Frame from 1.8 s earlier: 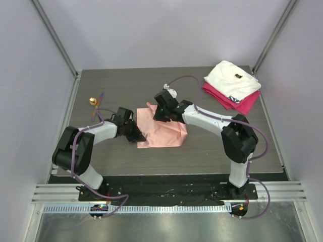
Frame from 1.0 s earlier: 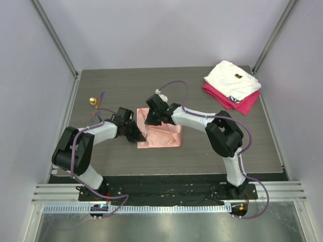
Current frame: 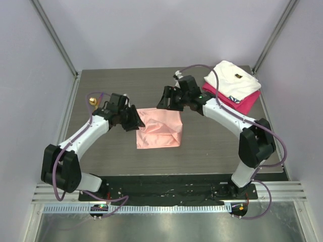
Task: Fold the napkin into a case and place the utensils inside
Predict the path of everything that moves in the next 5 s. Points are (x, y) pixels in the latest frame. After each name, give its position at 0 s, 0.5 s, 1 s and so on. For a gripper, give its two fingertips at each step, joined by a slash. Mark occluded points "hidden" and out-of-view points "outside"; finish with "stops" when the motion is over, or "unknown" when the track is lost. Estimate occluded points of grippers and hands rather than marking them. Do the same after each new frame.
pink satin napkin: (159, 128) (159, 128) (159, 128) (157, 128) (156, 128) (156, 128) (158, 128) (164, 128) stops
robot's left gripper: (139, 128)/(144, 126) (143, 118)/(143, 117) (145, 120)/(145, 120) (144, 119)/(144, 119) (143, 119)/(143, 119) (140, 118)/(141, 117) (136, 127)/(137, 127) (137, 125)/(137, 124) (140, 126)/(143, 125) (140, 115)/(145, 114) (143, 113)/(144, 113)
robot's right gripper: (157, 108)/(167, 109) (159, 118)/(161, 118) (150, 115)/(153, 115) (147, 120)/(150, 120) (148, 141)/(150, 141) (161, 124)/(166, 125) (172, 142)/(174, 142) (189, 131)/(192, 131) (174, 135)/(180, 135) (173, 136)/(181, 136) (176, 141)/(177, 141)

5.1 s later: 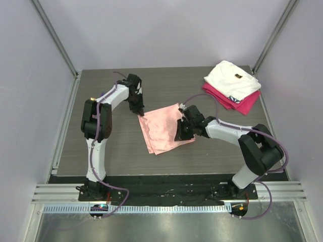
robot's left gripper: (143, 115)/(144, 115) (142, 126)/(143, 126) (145, 141)/(148, 139) (146, 144)/(149, 142) (147, 145)/(150, 144) (147, 145)/(149, 144) (148, 145)/(149, 145) (148, 145)/(149, 145) (149, 136)/(149, 136) (143, 139)/(143, 139) (142, 143)/(142, 143)
robot's right gripper: (175, 140)/(176, 140) (183, 132)/(184, 132) (191, 128)/(200, 128) (187, 147)/(195, 149) (186, 148)/(194, 151) (188, 149)/(194, 152) (188, 148)/(193, 151) (190, 150)/(191, 150) (188, 145)/(188, 145) (186, 149)/(186, 149) (185, 152)/(185, 152)

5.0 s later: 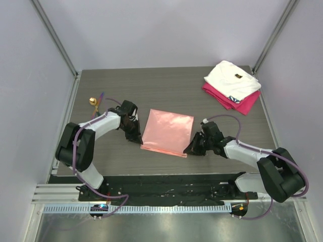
robot's left gripper: (142, 143)/(142, 143) (141, 144)/(141, 144) (137, 145)/(141, 144) (143, 138)/(144, 138) (146, 147)/(147, 147) (146, 148)/(148, 147) (151, 124)/(153, 123) (146, 141)/(147, 140) (143, 149)/(144, 149) (145, 147)/(147, 146) (146, 153)/(148, 152)
robot's right gripper: (185, 152)/(185, 152) (185, 153)/(185, 153) (183, 152)/(186, 153) (184, 150)/(191, 153) (183, 148)/(186, 149) (186, 150)/(189, 151) (188, 118)/(192, 119) (190, 118)/(193, 118) (190, 117)/(195, 118) (188, 135)/(198, 137) (190, 154)/(195, 156)

